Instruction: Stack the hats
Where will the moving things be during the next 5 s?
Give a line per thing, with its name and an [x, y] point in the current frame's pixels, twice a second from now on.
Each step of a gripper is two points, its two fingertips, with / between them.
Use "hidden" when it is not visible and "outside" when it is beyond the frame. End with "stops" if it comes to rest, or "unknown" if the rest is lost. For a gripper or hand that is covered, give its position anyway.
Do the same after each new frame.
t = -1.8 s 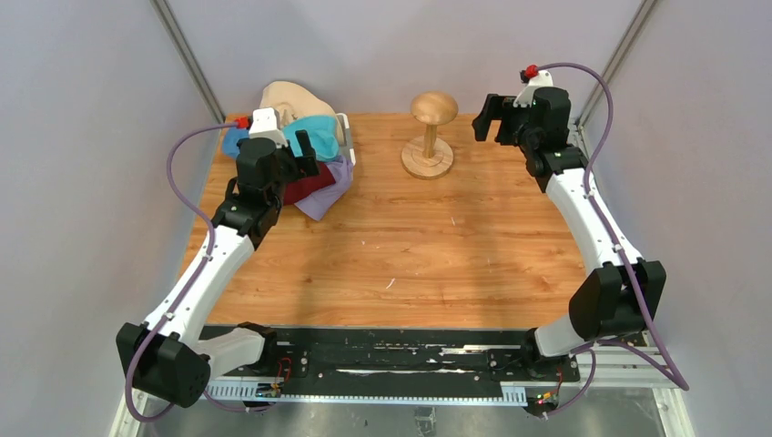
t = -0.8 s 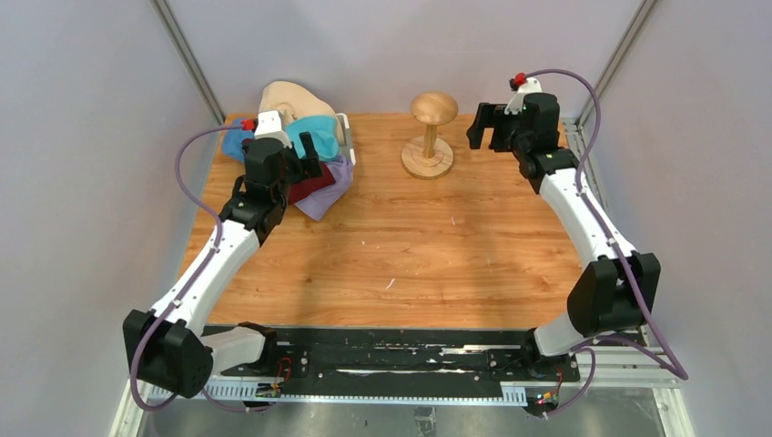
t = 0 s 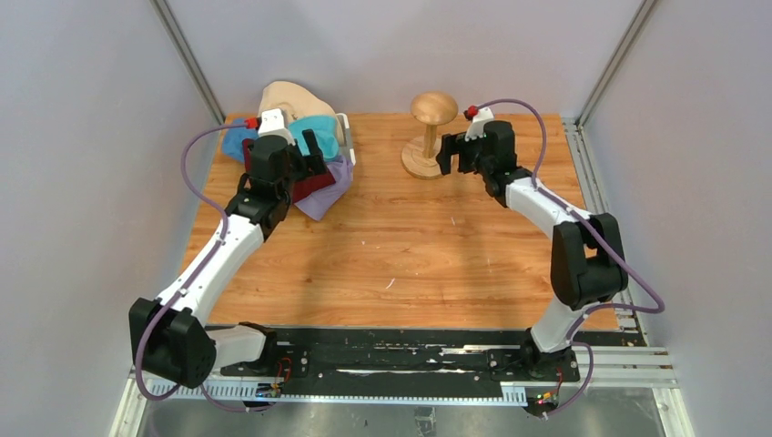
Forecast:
robot's left gripper: [285, 158]/[319, 150] [285, 155]/[319, 147] [308, 149]/[341, 142] [324, 146]/[357, 142] [324, 141]/[356, 138] [321, 144]/[355, 141] [318, 145]/[351, 142] [314, 148]/[348, 145] [324, 150]/[356, 147] [353, 152]/[383, 152] [374, 153]/[403, 155]
robot's right gripper: [438, 158]/[467, 150] [437, 150]/[466, 146] [453, 142]/[481, 143] [452, 133]/[480, 135] [451, 133]/[478, 135] [450, 134]/[476, 135] [442, 138]/[468, 138] [439, 147]/[466, 146] [445, 151]/[473, 152] [463, 127]/[494, 130] [477, 118]/[510, 121]

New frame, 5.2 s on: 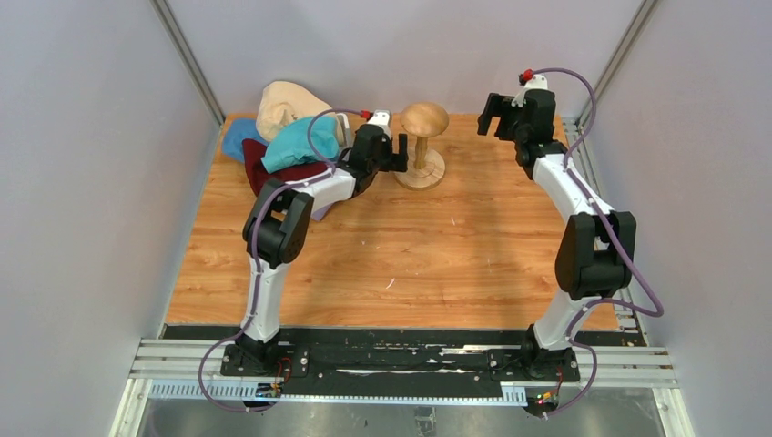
teal bucket hat: [303, 141] [303, 141] [279, 141] [275, 141] [275, 141] [281, 140] [283, 139] [283, 139] [283, 139] [284, 139] [287, 130]
maroon bucket hat: [285, 170] [285, 170] [261, 170] stops
beige bucket hat: [297, 113] [297, 113] [279, 112] stops
blue hat: [247, 141] [247, 141] [228, 139] stops
lavender hat: [318, 185] [318, 185] [293, 182] stops
white basket: [302, 151] [302, 151] [278, 152] stops
robot's left gripper: [378, 153]/[407, 156] [385, 157]/[413, 161] [349, 164]/[377, 164] [352, 155]/[380, 156] [321, 107]/[356, 103] [256, 147]/[288, 137] [230, 173]/[257, 155] [232, 173]/[256, 153] [235, 171]/[257, 153] [246, 152]/[253, 147] [259, 131]/[259, 131]

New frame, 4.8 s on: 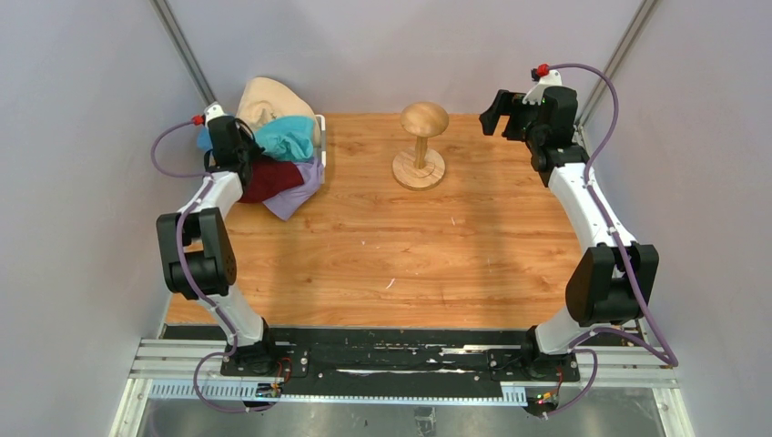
teal bucket hat: [285, 138] [292, 114] [348, 73] [375, 74] [404, 63] [429, 68] [441, 102] [436, 108] [430, 114] [427, 122] [421, 124]
robot's left gripper: [255, 143]/[255, 143] [271, 89]/[271, 89] [314, 49]/[314, 49] [345, 48]/[345, 48] [357, 26]/[357, 26] [394, 45]/[394, 45] [405, 93]/[405, 93] [392, 94]/[392, 94] [381, 100]/[381, 100] [381, 113]/[381, 113] [376, 117]/[376, 117]
robot's right gripper: [482, 117]/[514, 119] [481, 117]/[513, 119] [471, 115]/[503, 115] [448, 114]/[478, 109] [453, 112]/[485, 108] [494, 103]/[528, 105] [494, 105]/[529, 107] stops

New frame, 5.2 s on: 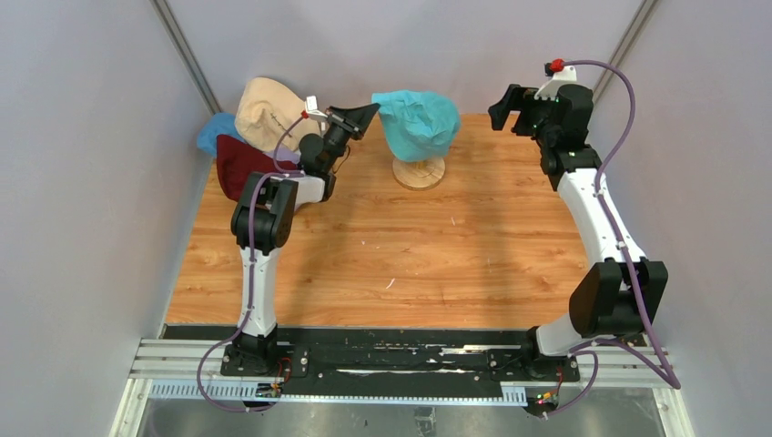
teal bucket hat: [419, 124] [420, 135] stops
robot's left gripper: [377, 104]/[377, 104] [377, 110]/[377, 110] [376, 133]/[376, 133] [376, 141]/[376, 141] [376, 144]/[376, 144] [376, 152]/[378, 143] [371, 154]/[375, 145] [361, 109]/[367, 100] [289, 106]/[305, 99] [255, 133]/[272, 124] [249, 152]/[266, 142]
robot's right gripper: [491, 109]/[525, 111] [491, 109]/[524, 111] [490, 109]/[523, 111] [489, 110]/[522, 112] [489, 110]/[522, 112] [489, 110]/[522, 112] [488, 111]/[521, 113] [487, 111]/[520, 113] [458, 114]/[488, 110] [364, 134]/[388, 121] [318, 179]/[334, 165]

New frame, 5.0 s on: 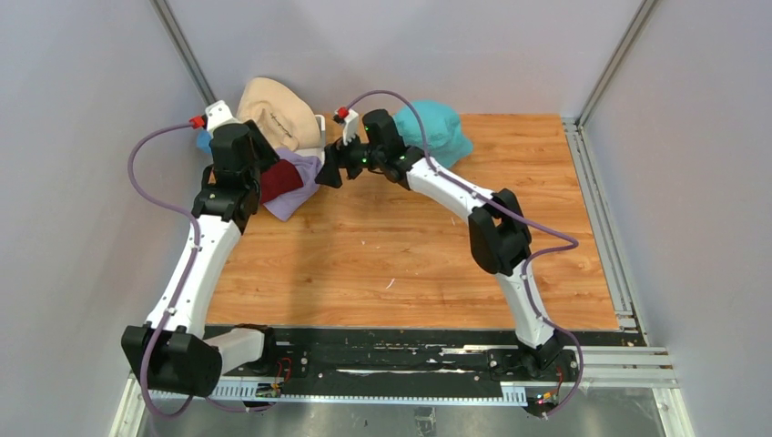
maroon bucket hat: [257, 170] [257, 170] [257, 170] [257, 170] [257, 170] [259, 170] [264, 157] [325, 117] [343, 88] [371, 72] [397, 68]
robot's left gripper: [249, 153]/[266, 143] [244, 162]/[262, 152] [249, 166]/[266, 156] [244, 165]/[262, 156] [245, 169]/[262, 160] [245, 170]/[262, 161] [241, 171]/[259, 161] [233, 169]/[250, 158] [263, 154]/[279, 145] [300, 138]/[314, 132] [302, 138]/[316, 131]
robot's right gripper: [317, 180]/[332, 166] [298, 187]/[311, 173] [297, 184]/[310, 169] [293, 184]/[306, 170] [287, 189]/[299, 175] [288, 186]/[290, 184] [294, 161]/[294, 160] [310, 97]/[311, 97] [339, 69]/[339, 69] [374, 37]/[375, 37] [397, 42]/[398, 42]

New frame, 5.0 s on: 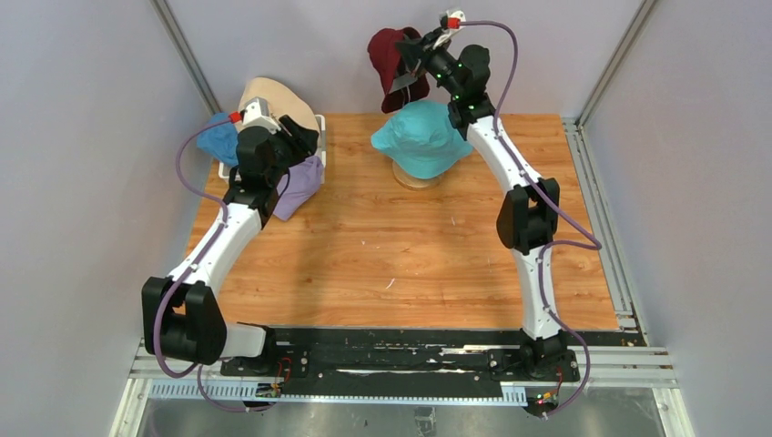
maroon bucket hat: [397, 68] [394, 83] [406, 98] [422, 108] [428, 114] [424, 124] [423, 130] stops
robot's left gripper: [302, 138]/[316, 131] [303, 143]/[317, 136] [302, 144]/[316, 137] [305, 144]/[319, 138] [322, 130]/[336, 125] [337, 129]/[352, 123] [358, 134]/[372, 129] [365, 127]/[379, 121] [372, 128]/[384, 123] [378, 127]/[388, 121] [385, 121]/[385, 121]
robot's right gripper: [397, 43]/[397, 43] [406, 60]/[407, 60] [430, 86]/[431, 86] [459, 102]/[460, 102] [466, 117]/[466, 117] [460, 141]/[460, 141] [457, 150]/[457, 150] [454, 156]/[454, 156] stops

